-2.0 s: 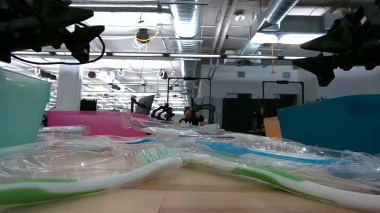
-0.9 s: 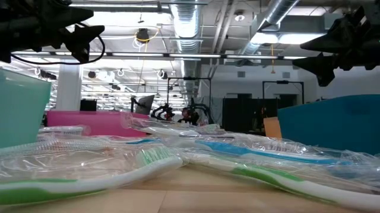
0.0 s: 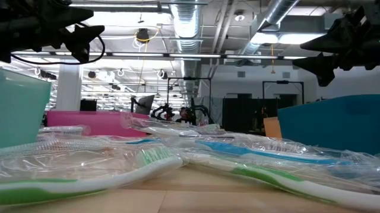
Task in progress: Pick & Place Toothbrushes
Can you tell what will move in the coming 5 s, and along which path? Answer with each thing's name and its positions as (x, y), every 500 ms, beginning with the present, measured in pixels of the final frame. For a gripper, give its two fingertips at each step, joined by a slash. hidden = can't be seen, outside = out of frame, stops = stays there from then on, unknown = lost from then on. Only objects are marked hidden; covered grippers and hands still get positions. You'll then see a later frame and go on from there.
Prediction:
robot's left gripper: (103, 28)/(93, 15) (103, 28)/(93, 15) (103, 28)/(93, 15) (103, 28)/(93, 15) (103, 28)/(93, 15) (103, 28)/(93, 15) (103, 28)/(93, 15) (103, 28)/(93, 15) outside outside outside

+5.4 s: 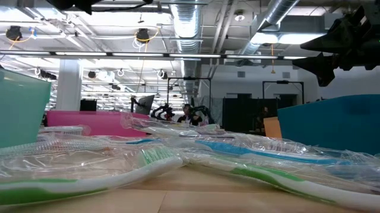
robot's right gripper: (299, 49)/(292, 63) (299, 49)/(292, 63) (296, 41)/(290, 55) outside outside outside outside outside outside outside outside

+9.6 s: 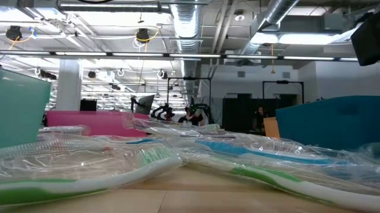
green toothbrush in clear wrapper: (373, 151) (367, 111) (361, 79) (358, 82) (354, 86) (351, 88) hidden hidden hidden hidden hidden
robot's right gripper: outside outside outside outside outside outside/(378, 100) (370, 101)/(363, 99) (326, 74)/(322, 74) (272, 35)/(271, 36) outside/(213, 2) outside

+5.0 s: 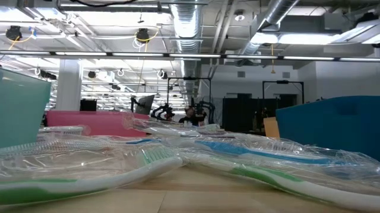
robot's right gripper: outside outside outside (204, 25)/(207, 28) (191, 85)/(195, 87) (192, 93)/(200, 98) (199, 125)/(206, 125) (194, 132)/(203, 130) (198, 148)/(205, 143) (202, 148)/(203, 147) (194, 127)/(195, 127)

